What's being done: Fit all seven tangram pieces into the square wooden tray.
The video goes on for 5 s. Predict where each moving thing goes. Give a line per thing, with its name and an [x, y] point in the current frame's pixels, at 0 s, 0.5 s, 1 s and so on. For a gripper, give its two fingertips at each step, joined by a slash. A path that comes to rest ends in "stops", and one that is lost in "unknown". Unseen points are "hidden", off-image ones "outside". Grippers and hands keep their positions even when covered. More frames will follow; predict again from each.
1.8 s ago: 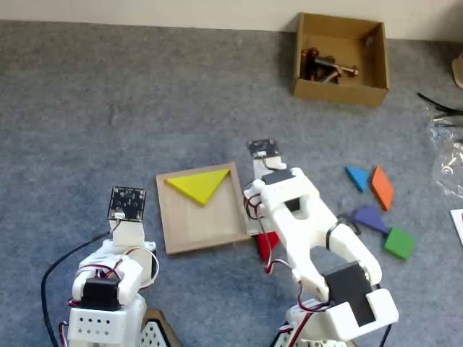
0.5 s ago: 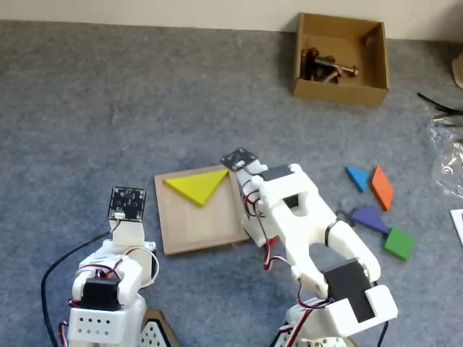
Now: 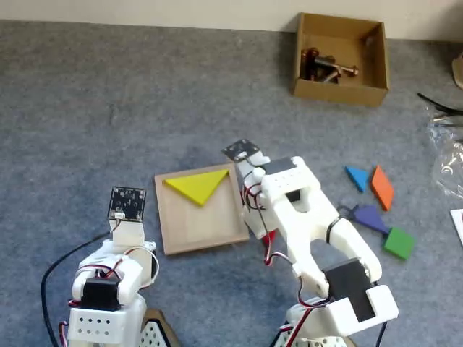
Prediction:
right gripper: [258, 228]/[265, 224] [255, 220]/[263, 217] [254, 220]/[261, 216] [253, 219]/[260, 215] [252, 218]/[259, 215] [252, 218]/[260, 214] [252, 218]/[260, 215] [252, 219]/[260, 216] [252, 221]/[260, 218] stops

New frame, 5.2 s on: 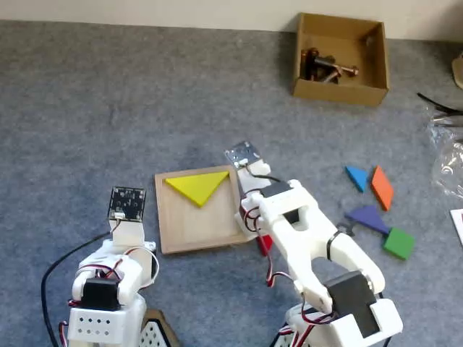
red triangle: [260, 226] [261, 228] [262, 232] [264, 235] [264, 237] [264, 239] [265, 238] [265, 238] [267, 234] [267, 229] [266, 228]
right gripper: [252, 223]/[260, 220] [253, 224]/[260, 221] [254, 227]/[261, 224] [255, 229]/[262, 227] [255, 232]/[263, 231] [255, 235]/[263, 233] [255, 234]/[263, 233] [256, 234]/[264, 233] [260, 228]/[268, 228] [259, 222]/[267, 221] [252, 213]/[260, 212]

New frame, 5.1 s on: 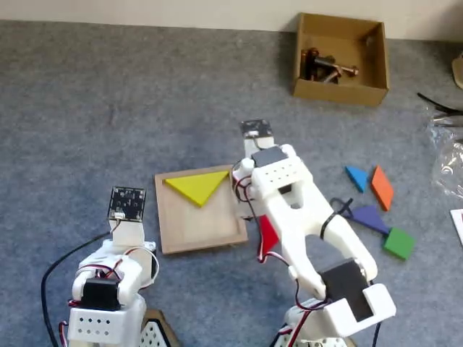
red triangle: [266, 228] [266, 229] [267, 229] [269, 229] [267, 232] [262, 251] [259, 262] [259, 262] [259, 262] [259, 258] [259, 254]
right gripper: [251, 211]/[259, 210] [253, 220]/[261, 220] [257, 223]/[265, 222] [260, 222]/[268, 221] [259, 220]/[267, 220] [258, 220]/[266, 219] [258, 224]/[265, 223] [258, 236]/[265, 232] [255, 267]/[261, 262] [255, 270]/[261, 265] [256, 264]/[262, 259]

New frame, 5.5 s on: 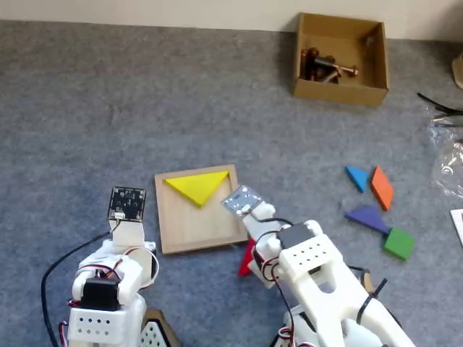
red triangle: [260, 249] [260, 230] [260, 210] [259, 207] [258, 205] [258, 205] [258, 205] [257, 206] [253, 206] stops
right gripper: [257, 259]/[263, 254] [260, 239]/[267, 235] [264, 220]/[271, 216] [263, 208]/[271, 205] [263, 202]/[271, 200] [262, 203]/[270, 201] [261, 205]/[269, 203] [258, 206]/[266, 205] [253, 203]/[261, 201] [249, 199]/[257, 198] [247, 198]/[255, 197]

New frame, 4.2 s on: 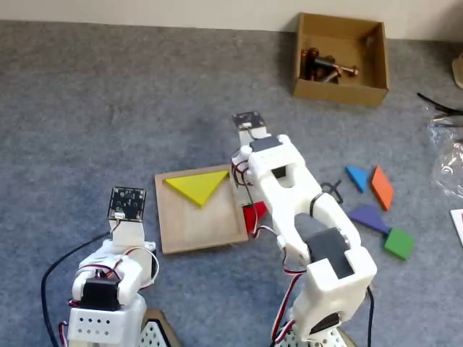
red triangle: [252, 205] [250, 206] [250, 207] [249, 208] [248, 208] [247, 207] [250, 204] [262, 194] [259, 197] [252, 202] [250, 205]
right gripper: [250, 200]/[258, 199] [248, 198]/[256, 197] [247, 199]/[255, 197] [245, 199]/[253, 198] [241, 206]/[249, 203] [240, 207]/[248, 204] [246, 201]/[253, 199] [265, 191]/[273, 189] [269, 192]/[277, 191] [258, 200]/[266, 197] [248, 201]/[256, 199]

